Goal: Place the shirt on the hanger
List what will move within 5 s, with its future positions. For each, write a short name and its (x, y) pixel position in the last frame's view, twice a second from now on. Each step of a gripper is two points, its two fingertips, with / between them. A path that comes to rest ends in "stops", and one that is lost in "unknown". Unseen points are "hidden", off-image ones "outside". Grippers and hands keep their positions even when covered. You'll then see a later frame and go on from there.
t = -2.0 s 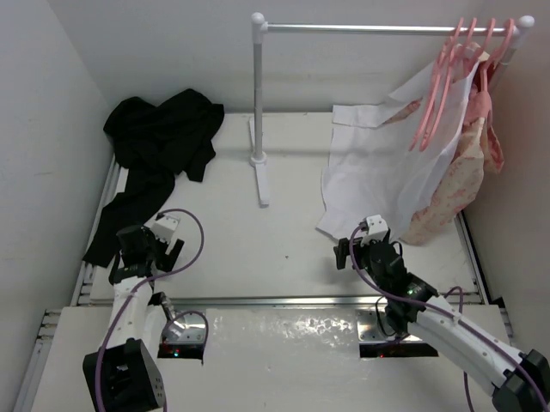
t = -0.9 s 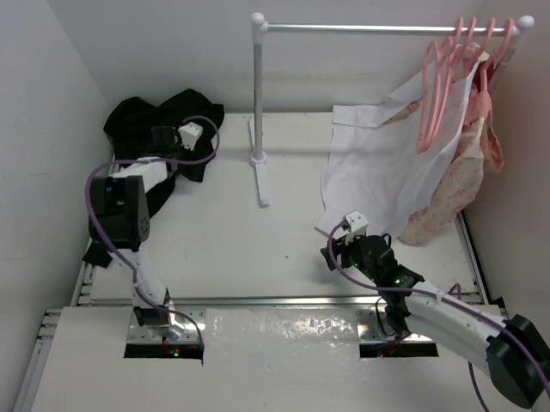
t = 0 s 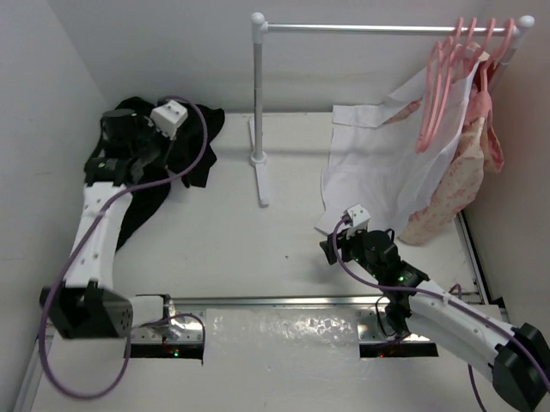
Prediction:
black shirt: (153, 166) (161, 195) (171, 216) (171, 216) (171, 216) (172, 219) (212, 211) (222, 215) (223, 217) (223, 218) (230, 213)
robot's left gripper: (172, 147)/(172, 147) (156, 146)/(156, 146) (172, 202)/(187, 228) (91, 180)/(122, 180) (113, 220)/(133, 218) (136, 198)/(136, 198) (225, 195)/(232, 214) (206, 164)/(225, 188) (200, 165)/(222, 176) (209, 166)/(228, 177) (218, 172)/(218, 172)
robot's right gripper: (320, 243)/(339, 232) (315, 243)/(333, 232) (302, 240)/(318, 228) (259, 222)/(274, 209) (262, 226)/(277, 213) (269, 227)/(285, 213) (289, 226)/(310, 211) (311, 210)/(317, 207) (264, 203)/(283, 193) (259, 212)/(261, 211) (285, 197)/(285, 197)

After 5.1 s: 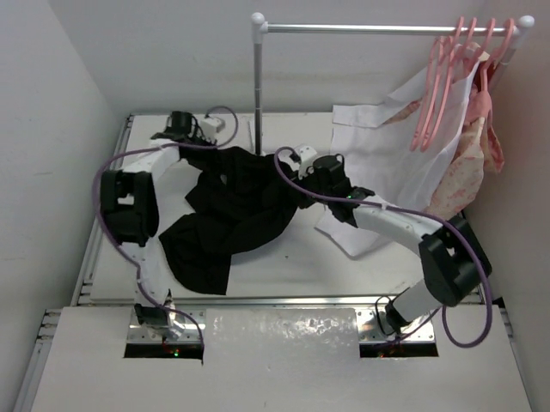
black shirt: (231, 212) (240, 212) (238, 221) (236, 228) (235, 228) (231, 227) stops
robot's left gripper: (213, 167)/(213, 167) (164, 119)/(164, 119) (175, 187)/(175, 187) (172, 193)/(172, 193) (163, 189)/(167, 192) (185, 148)/(206, 171) (256, 180)/(265, 211) (252, 172)/(262, 186) (252, 173)/(266, 190) (255, 176)/(255, 176) (257, 169)/(257, 169)
robot's right gripper: (288, 195)/(288, 195) (305, 205)/(309, 203) (303, 215)/(328, 204) (295, 203)/(311, 196) (293, 209)/(293, 209) (282, 189)/(282, 189) (282, 189)/(282, 189) (280, 191)/(280, 191) (279, 195)/(279, 195) (280, 204)/(294, 189) (271, 221)/(287, 209)

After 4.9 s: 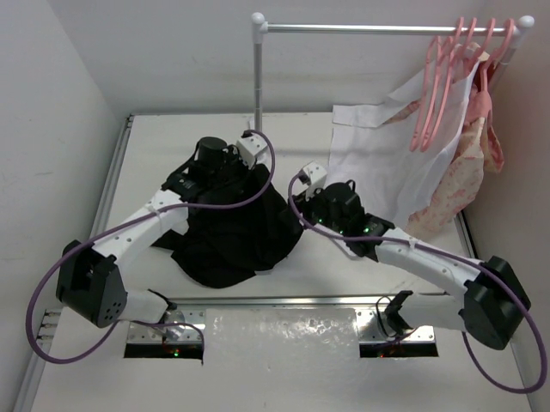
pink plastic hanger: (432, 85) (432, 85) (432, 85) (432, 85) (432, 85) (432, 85) (432, 85) (432, 85) (431, 82) (431, 77) (420, 69)
robot's left gripper: (255, 174)/(255, 174) (257, 167)/(257, 167) (235, 175)/(235, 175) (229, 190)/(229, 190) (242, 186)/(242, 186) stops
robot's right gripper: (280, 214)/(295, 203) (261, 223)/(283, 213) (281, 189)/(281, 189) (266, 173)/(284, 162) (330, 126)/(348, 117) (403, 81)/(428, 81) (423, 78)/(440, 79) (427, 85)/(441, 86) (429, 92)/(438, 93) (430, 97)/(430, 97) (422, 83)/(422, 83)

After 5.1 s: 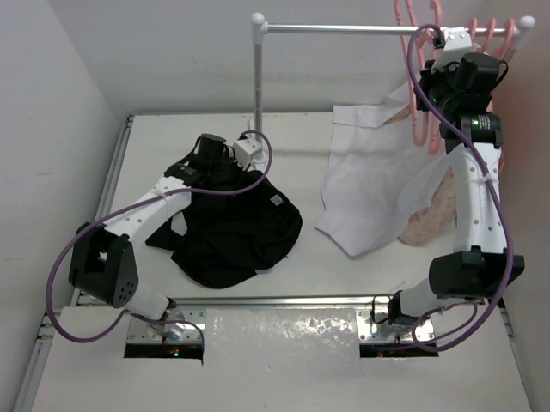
black shirt: (228, 228) (228, 225) (228, 221) (228, 221) (226, 220) (223, 216) (220, 216) (218, 217) stops
pink plastic hanger: (418, 67) (367, 112) (324, 175) (310, 202) (297, 201) (281, 184) (267, 185) (253, 187) (252, 190) (251, 193) (239, 179)
robot's left gripper: (245, 185)/(245, 185) (249, 174)/(249, 174) (251, 155)/(251, 155) (250, 152)/(250, 152) (250, 158)/(250, 158) (249, 165)/(249, 165) (256, 186)/(257, 187) (211, 158)/(226, 190) (206, 141)/(211, 175) (223, 163)/(223, 182) (215, 178)/(215, 179)
robot's right gripper: (417, 85)/(417, 85) (360, 131)/(360, 131) (332, 199)/(332, 199) (328, 223)/(328, 223) (318, 220)/(318, 220) (298, 202)/(298, 202) (272, 193)/(272, 193) (269, 199)/(269, 199) (267, 202)/(267, 202) (266, 206)/(266, 206) (261, 182)/(266, 173)

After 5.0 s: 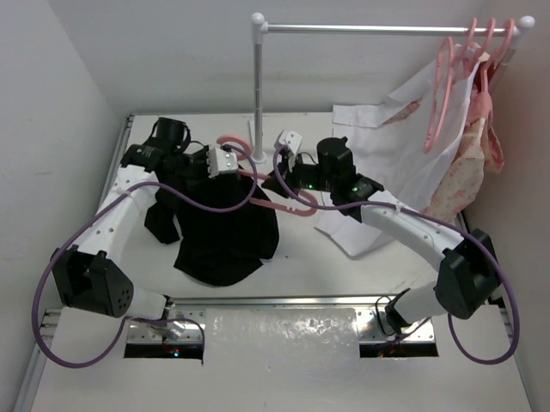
black shirt: (215, 217) (209, 210) (208, 201) (207, 198) (214, 203) (218, 202) (222, 199) (229, 191) (230, 196) (236, 204) (238, 203)
pink plastic hanger: (240, 182) (225, 151) (225, 133) (226, 129) (228, 162) (225, 165) (231, 159) (238, 149) (247, 161) (249, 173) (250, 174)
robot's left gripper: (216, 178)/(217, 179) (208, 163)/(209, 164) (209, 144)/(210, 145) (210, 146)/(211, 147) (207, 164)/(208, 166) (196, 169)/(196, 170) (198, 162)/(199, 163) (205, 154)/(206, 155) (222, 164)/(223, 165) (232, 176)/(232, 178) (232, 178)/(233, 179)
robot's right gripper: (262, 184)/(264, 180) (298, 155)/(322, 144) (263, 189)/(276, 181) (242, 187)/(250, 182) (292, 168)/(292, 168) (311, 168)/(311, 168) (317, 168)/(317, 168) (278, 184)/(278, 184) (268, 196)/(277, 176) (268, 169)/(269, 168) (270, 168)/(272, 162)

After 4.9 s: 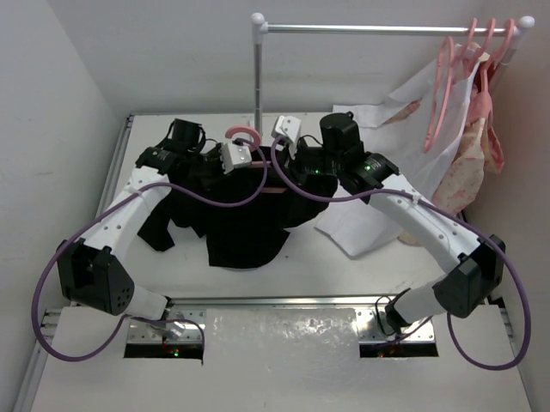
black shirt: (238, 203) (238, 203) (238, 204) (244, 203) (246, 204) (246, 210) (246, 220) (247, 221) (247, 219) (250, 210) (290, 167)
pink plastic hanger: (250, 174) (250, 174) (253, 176) (259, 171) (261, 172) (263, 181) (266, 196) (270, 197) (274, 192) (286, 181) (322, 121)
robot's left gripper: (233, 178)/(233, 179) (231, 178)/(231, 180) (229, 174)/(229, 175) (224, 164)/(227, 176) (219, 162)/(222, 174) (229, 177)/(229, 178) (229, 189)/(229, 190) (226, 182)/(227, 189) (226, 171)/(230, 188) (217, 149)/(230, 177) (217, 121)/(238, 146)
robot's right gripper: (268, 171)/(271, 165) (264, 168)/(267, 158) (265, 172)/(265, 172) (278, 167)/(278, 166) (280, 167)/(280, 167) (279, 183)/(279, 182) (277, 204)/(279, 199) (280, 201)/(280, 201) (285, 197)/(285, 197) (294, 186)/(294, 186) (327, 129)/(327, 129)

